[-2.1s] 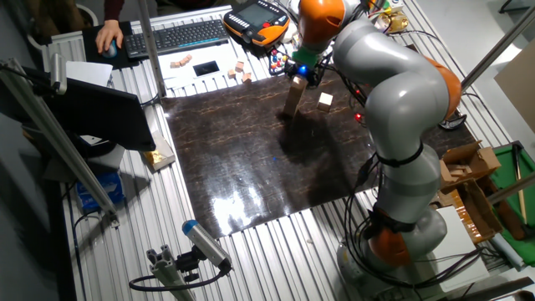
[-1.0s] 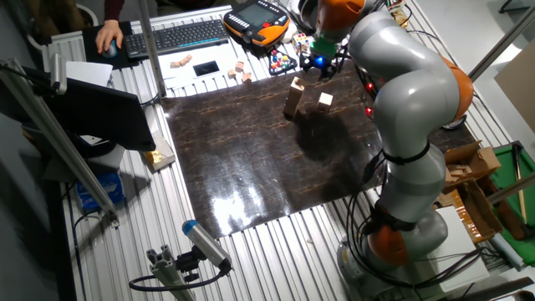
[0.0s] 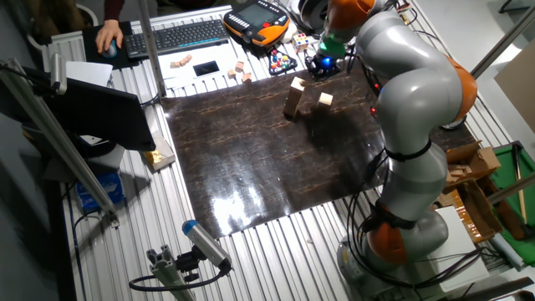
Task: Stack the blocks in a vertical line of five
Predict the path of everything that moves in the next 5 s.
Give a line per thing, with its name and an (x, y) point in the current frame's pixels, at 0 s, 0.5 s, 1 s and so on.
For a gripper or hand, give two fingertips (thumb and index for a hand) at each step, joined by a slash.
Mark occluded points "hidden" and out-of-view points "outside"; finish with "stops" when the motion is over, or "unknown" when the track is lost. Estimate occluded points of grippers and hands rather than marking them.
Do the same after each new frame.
gripper: (314, 79)/(314, 79) (314, 79)/(314, 79) (322, 79)/(322, 79) (327, 80)/(328, 81) (327, 85)/(327, 85) (323, 88)/(329, 90) (317, 88)/(333, 94) stops

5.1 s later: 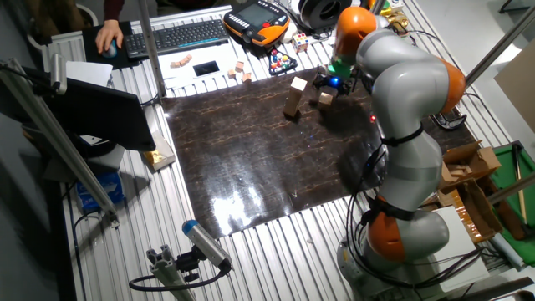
light wooden cube: (324, 102) (324, 102) (324, 102) (325, 99) (326, 93) (327, 88) (328, 84) (328, 81) stops
gripper: (315, 91)/(335, 97) (314, 94)/(333, 101) (313, 97)/(331, 104) (317, 99)/(329, 102) (319, 95)/(331, 98) (320, 86)/(332, 89) (318, 82)/(331, 84) (318, 80)/(331, 82) (318, 80)/(331, 81) (318, 80)/(331, 81) (320, 77)/(333, 78)

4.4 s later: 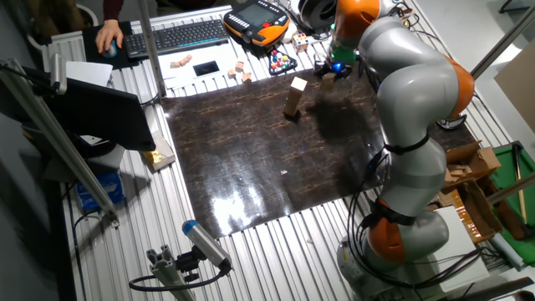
light wooden cube: (328, 82) (330, 79) (330, 74) (324, 68) (318, 69) (311, 74) (306, 77) (303, 78) stops
gripper: (318, 80)/(331, 81) (319, 79)/(332, 79) (321, 75)/(334, 76) (317, 67)/(331, 70) (311, 67)/(324, 70) (304, 71)/(318, 74) (300, 74)/(313, 78) (295, 75)/(308, 79) stops

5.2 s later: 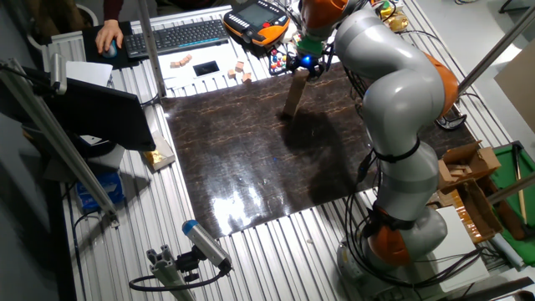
human hand: (120, 47)/(107, 50) (120, 47)/(107, 50) (120, 47)/(107, 50) (120, 47)/(107, 50) (120, 47)/(107, 50) (119, 46)/(107, 49) (119, 44)/(106, 47) (126, 36)/(115, 40) (148, 24)/(142, 30) (181, 18)/(180, 26) (195, 18)/(197, 25)
gripper: (293, 75)/(306, 79) (293, 75)/(306, 80) (293, 75)/(306, 80) (292, 75)/(307, 80) (291, 73)/(310, 80) (300, 69)/(316, 74) (313, 69)/(318, 71) (320, 73)/(320, 73) (320, 76)/(320, 76) stops

